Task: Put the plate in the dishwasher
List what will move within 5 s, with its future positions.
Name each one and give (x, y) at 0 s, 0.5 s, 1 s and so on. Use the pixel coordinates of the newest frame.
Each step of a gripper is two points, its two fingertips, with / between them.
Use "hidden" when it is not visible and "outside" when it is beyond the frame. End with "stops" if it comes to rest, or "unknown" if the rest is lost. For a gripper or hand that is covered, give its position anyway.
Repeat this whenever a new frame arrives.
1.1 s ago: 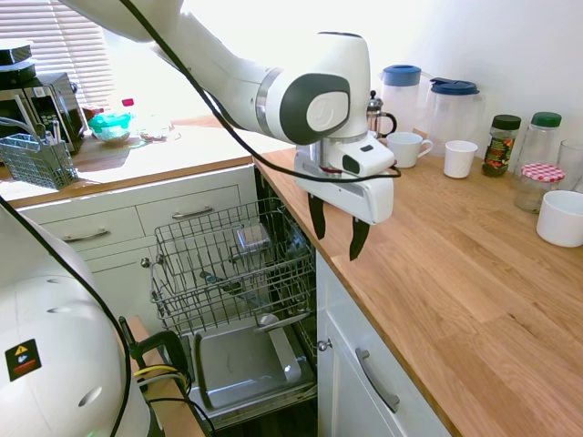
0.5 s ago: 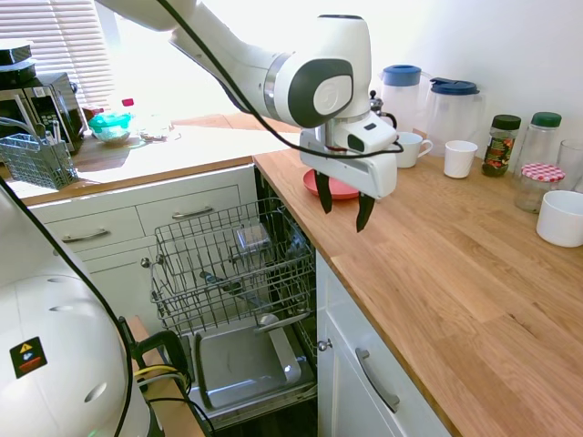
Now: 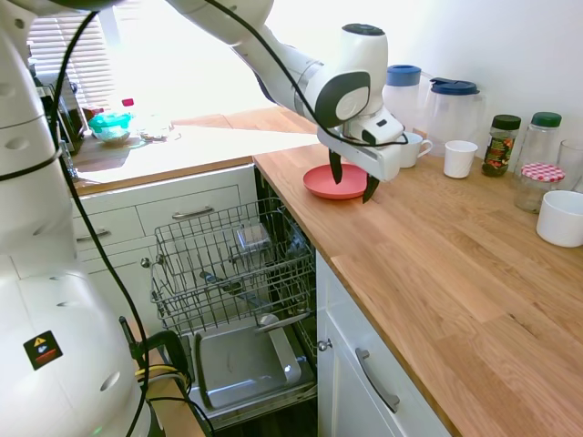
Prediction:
red plate: (336, 181) (336, 181) (333, 180) (330, 178) (326, 177) (316, 178) (291, 165) (259, 165) (209, 207) (211, 234) (215, 248)
robot gripper: (338, 183)/(363, 202) (337, 180)/(360, 199) (332, 183)/(353, 200) (335, 187)/(347, 199) (338, 188)/(342, 195) (342, 183)/(345, 186) (314, 157)/(317, 158) (277, 143)/(280, 143) (215, 179)/(218, 177) (209, 207)/(212, 206) (211, 222)/(214, 220)

